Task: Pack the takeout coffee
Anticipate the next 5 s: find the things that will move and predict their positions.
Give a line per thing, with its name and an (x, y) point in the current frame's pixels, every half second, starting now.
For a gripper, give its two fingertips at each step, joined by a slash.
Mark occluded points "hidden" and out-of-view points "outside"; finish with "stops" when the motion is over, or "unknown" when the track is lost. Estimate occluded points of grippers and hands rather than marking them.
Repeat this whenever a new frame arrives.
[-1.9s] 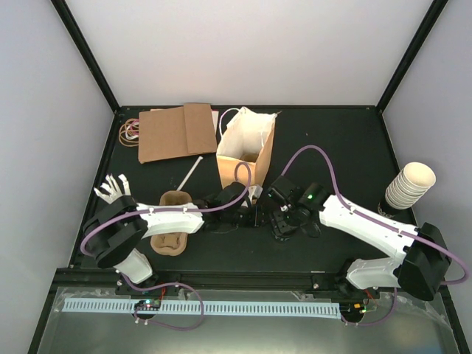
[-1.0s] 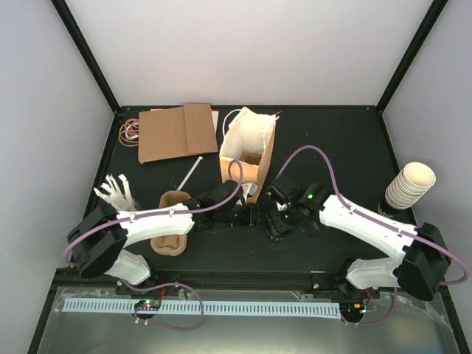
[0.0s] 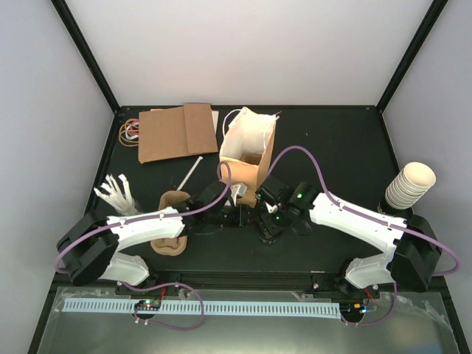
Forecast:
robot's left gripper: (252, 217)/(259, 217) (250, 217)/(257, 217) (251, 218)/(257, 218) (253, 218)/(258, 218) (255, 219)/(258, 219) (255, 220)/(258, 219) (252, 224)/(257, 223) (253, 228)/(257, 227) (253, 228)/(257, 227) (252, 227)/(257, 226) (250, 223)/(255, 223)

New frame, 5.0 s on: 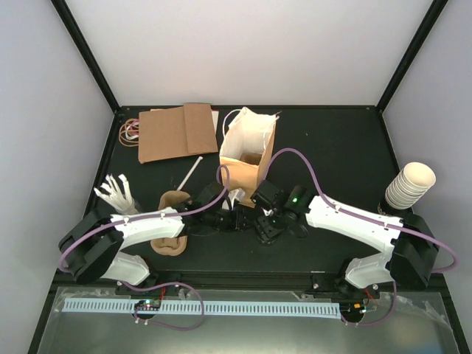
black lidded coffee cup: (266, 233) (266, 233) (269, 232) (271, 232) (264, 237) (258, 245) stops
robot's left gripper: (250, 223)/(255, 223) (252, 221)/(257, 221) (256, 219)/(261, 218) (257, 218)/(264, 217) (247, 209)/(259, 208) (237, 216)/(248, 215) (238, 222)/(244, 222) (238, 234)/(244, 234) (241, 235)/(247, 235) (242, 235)/(248, 235) (228, 218)/(238, 220)
robot's right gripper: (259, 233)/(276, 222) (259, 233)/(276, 222) (262, 232)/(279, 222) (264, 232)/(282, 222) (259, 236)/(275, 225) (252, 247)/(268, 234) (250, 250)/(265, 237) (249, 253)/(263, 238) (249, 253)/(264, 239) (250, 253)/(265, 239) (251, 248)/(267, 236)

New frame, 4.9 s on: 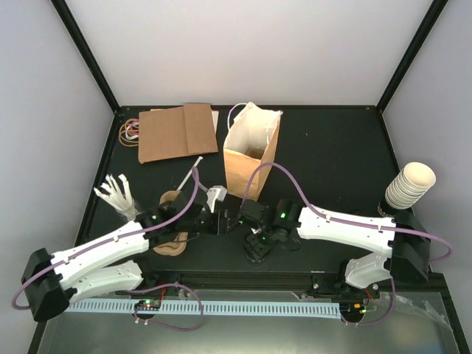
brown paper bag with white handles: (251, 152) (251, 152) (251, 152) (251, 152) (251, 152) (251, 152) (251, 152) (251, 152) (247, 155) (235, 164) (233, 177)
black lidded coffee cup: (255, 249) (265, 237) (265, 237) (269, 236) (277, 227) (284, 223) (288, 223) (289, 222) (291, 221) (295, 218) (305, 204)
brown pulp cup carrier: (251, 164) (251, 164) (251, 164) (251, 164) (251, 164) (251, 164) (251, 164) (251, 164) (246, 168) (231, 178) (230, 190)
robot's left gripper: (231, 220)/(240, 222) (207, 203)/(221, 205) (196, 197)/(220, 202) (187, 184)/(213, 189) (188, 152)/(217, 159) (195, 146)/(226, 153) (203, 133)/(234, 141) (217, 130)/(240, 136) (229, 133)/(232, 134) (220, 136)/(220, 136) (208, 163)/(209, 164)
robot's right gripper: (250, 250)/(266, 237) (260, 236)/(278, 225) (260, 236)/(278, 225) (261, 235)/(279, 224) (271, 227)/(290, 217) (277, 224)/(297, 215) (280, 224)/(300, 215) (282, 222)/(301, 214) (282, 222)/(302, 214) (285, 219)/(305, 210) (299, 206)/(321, 199)

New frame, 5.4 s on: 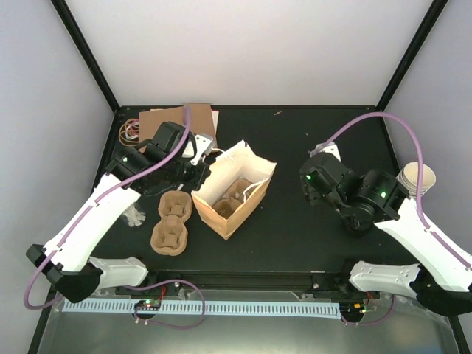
brown paper bag with white handles: (233, 190) (235, 195) (233, 195) (233, 197) (234, 198) (234, 200) (237, 202) (241, 204) (243, 209) (245, 214) (248, 214)
black lidded coffee cup: (314, 187) (308, 148) (268, 168) (258, 180) (248, 192) (240, 204) (242, 205) (245, 216) (245, 223) (240, 221) hidden
brown pulp cup carrier: (232, 201) (234, 205) (234, 206) (234, 207) (235, 209) (235, 210) (237, 211) (238, 206) (239, 208) (243, 212) (244, 215)
robot's left gripper: (209, 173)/(209, 173) (210, 178)/(210, 178) (211, 178)/(211, 178) (213, 179)/(213, 179) (216, 181)/(217, 181) (219, 180)/(219, 180) (223, 184)/(223, 184) (221, 178)/(222, 178) (223, 178)/(223, 178) (230, 182)/(230, 182) (231, 186)/(231, 186)
robot's right gripper: (307, 180)/(332, 174) (303, 155)/(329, 149) (274, 179)/(291, 161) (255, 198)/(268, 180) (243, 202)/(257, 183) (241, 213)/(255, 195) (244, 212)/(260, 196) (243, 224)/(258, 207) (244, 233)/(258, 215) (238, 228)/(255, 214) (242, 223)/(261, 214)

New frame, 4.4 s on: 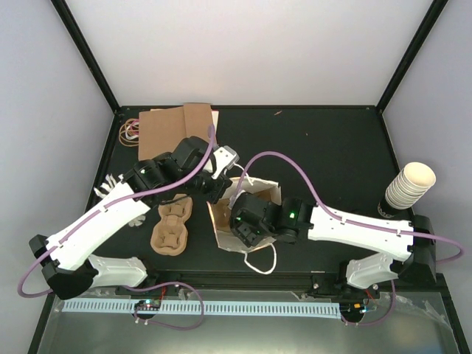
brown paper bag with white handles: (244, 214) (247, 213) (251, 216) (252, 218) (259, 221) (259, 224) (256, 228) (252, 232) stops
brown pulp cup carrier: (243, 211) (244, 215) (246, 213) (248, 212) (253, 214) hidden hidden hidden hidden hidden hidden
robot's left gripper: (229, 182)/(230, 182) (231, 186)/(231, 186) (231, 187)/(231, 188) (233, 191)/(234, 191) (236, 195)/(242, 202) (198, 164)/(222, 176) (192, 171)/(218, 176) (202, 177)/(225, 181) (196, 184)/(219, 187) (188, 217)/(188, 217) (200, 226)/(200, 226)
robot's right gripper: (237, 231)/(253, 215) (242, 223)/(261, 214) (243, 226)/(262, 217) (244, 225)/(261, 213) (244, 230)/(261, 216) (246, 237)/(262, 222) (247, 238)/(264, 224) (240, 248)/(255, 231) (240, 243)/(256, 228) stops

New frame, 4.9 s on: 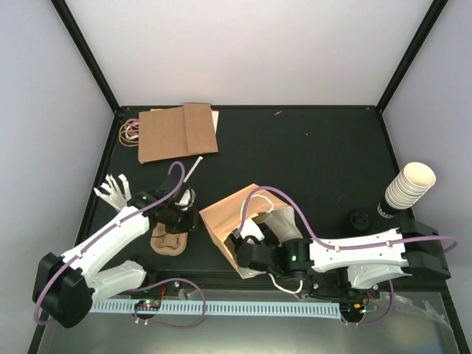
brown paper bag with white handles: (251, 230) (255, 237) (257, 239) (255, 239) (254, 238) (256, 234) stops
robot's left gripper: (198, 227)/(198, 227) (210, 223)/(210, 223) (216, 213)/(217, 213) (209, 186)/(214, 186) (219, 184)/(230, 185) (223, 189)/(234, 190) (222, 186)/(236, 188) (217, 179)/(239, 180) (223, 180)/(243, 181) (233, 184)/(244, 184) (236, 191)/(243, 191)
robot's right gripper: (237, 242)/(253, 227) (232, 248)/(248, 231) (232, 251)/(248, 235) (236, 251)/(251, 235) (236, 250)/(250, 234) (242, 244)/(256, 228) (245, 238)/(260, 222) (244, 241)/(259, 225) (244, 243)/(258, 227) (244, 244)/(258, 227) (242, 240)/(255, 223)

